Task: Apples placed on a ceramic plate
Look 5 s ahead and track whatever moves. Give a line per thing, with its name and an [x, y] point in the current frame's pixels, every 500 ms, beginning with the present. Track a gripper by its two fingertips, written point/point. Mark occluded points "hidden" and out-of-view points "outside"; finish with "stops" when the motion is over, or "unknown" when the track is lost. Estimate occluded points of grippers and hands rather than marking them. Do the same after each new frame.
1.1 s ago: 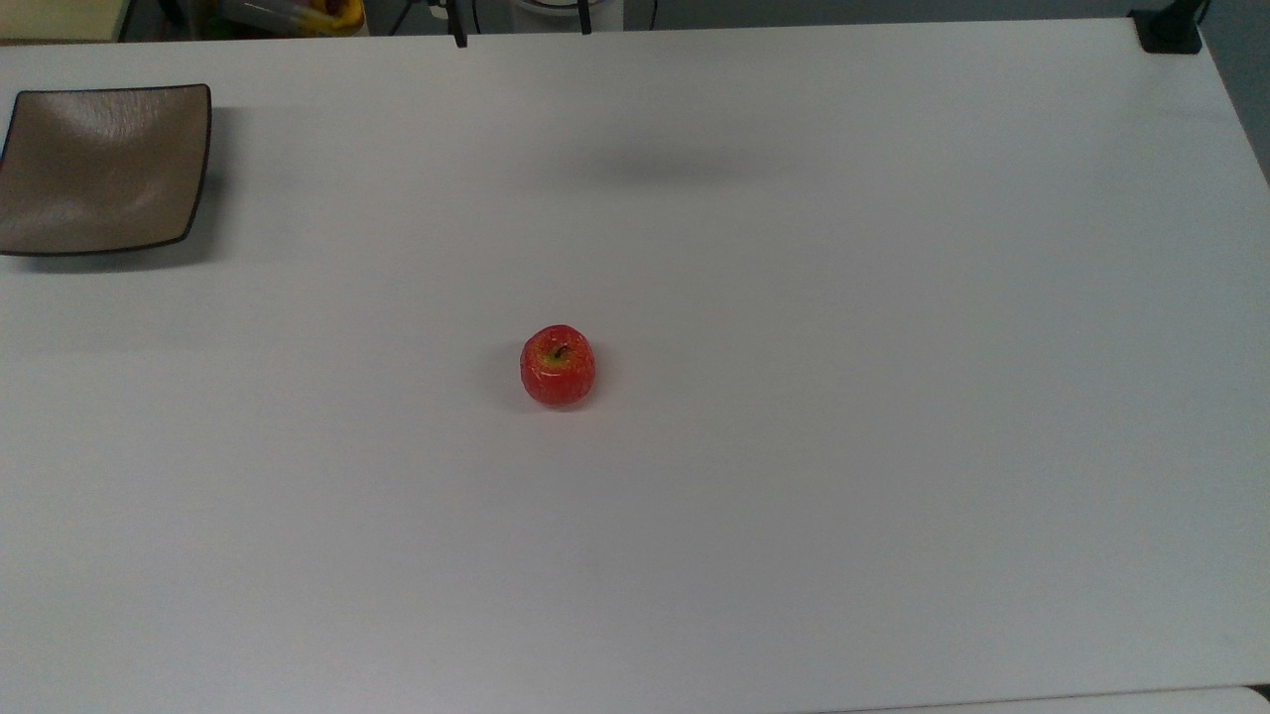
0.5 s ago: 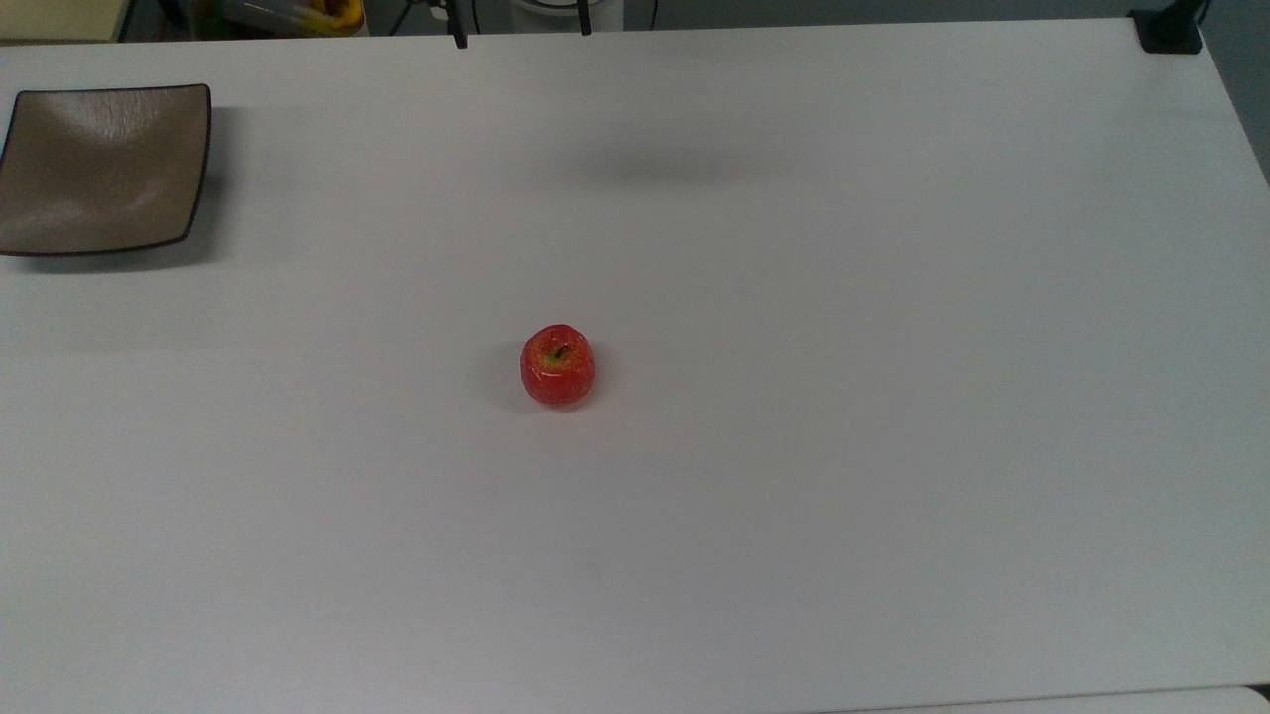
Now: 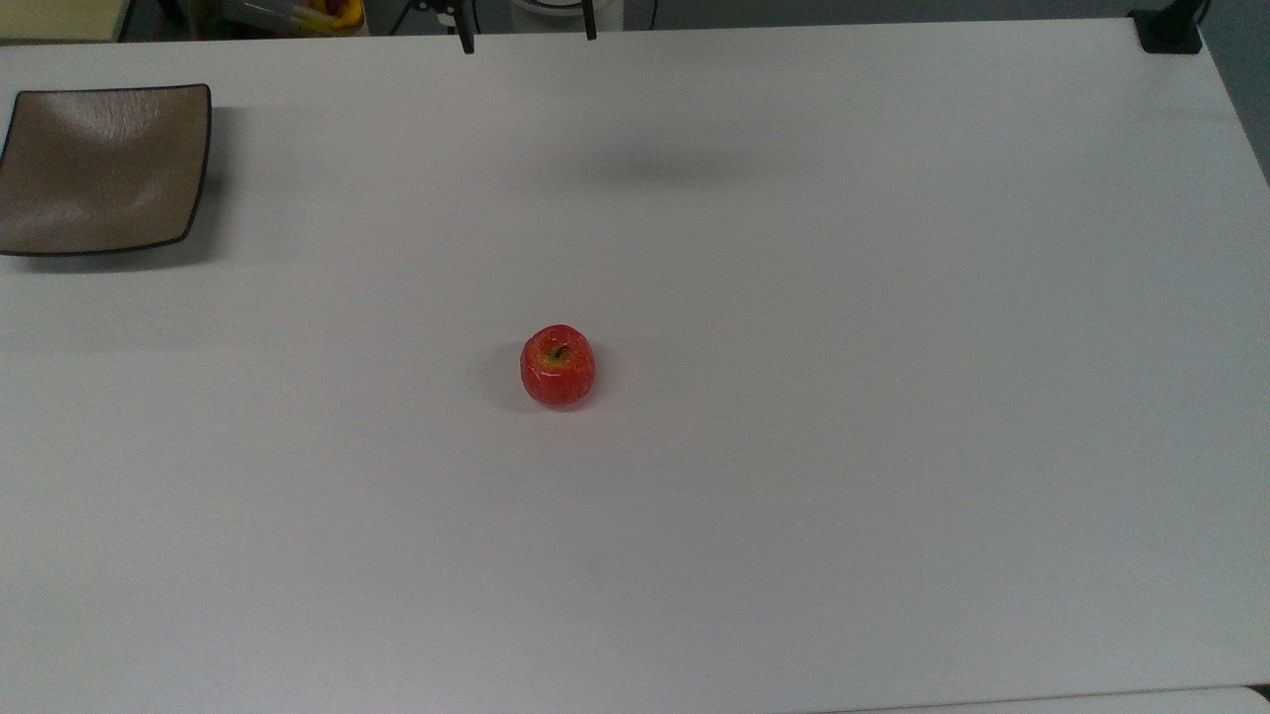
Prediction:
red apple: [558, 367] [558, 367] [558, 367] [558, 367] [558, 367] [558, 367] [557, 367] [554, 365] [545, 337] [512, 221] [411, 81]
black two-finger gripper: [470, 52]/[591, 38] [470, 139]/[597, 126] [516, 269]/[632, 254] [529, 338]/[633, 324] [521, 374]/[618, 358] [514, 381]/[609, 367] [513, 385]/[601, 371] [519, 383]/[592, 371] [507, 355]/[586, 343] [467, 235]/[558, 227] [362, 98]/[459, 87]

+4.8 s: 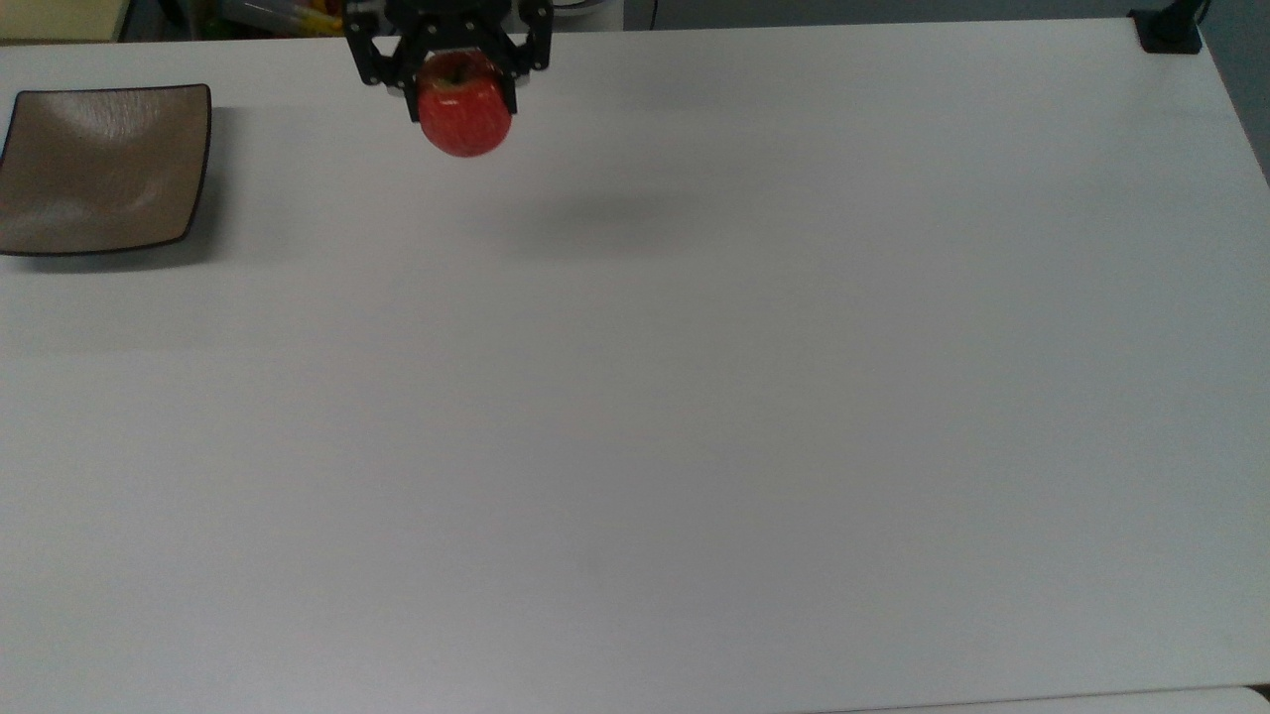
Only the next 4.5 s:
red apple: [464, 105] [310, 37] [136, 49] [113, 128] [106, 168] stops
black two-finger gripper: [415, 121]/[512, 113] [262, 55]/[360, 39] [91, 67]/[184, 51] [70, 144]/[157, 130] [64, 186]/[150, 170] [50, 188]/[148, 173] [30, 149]/[137, 137] outside outside outside

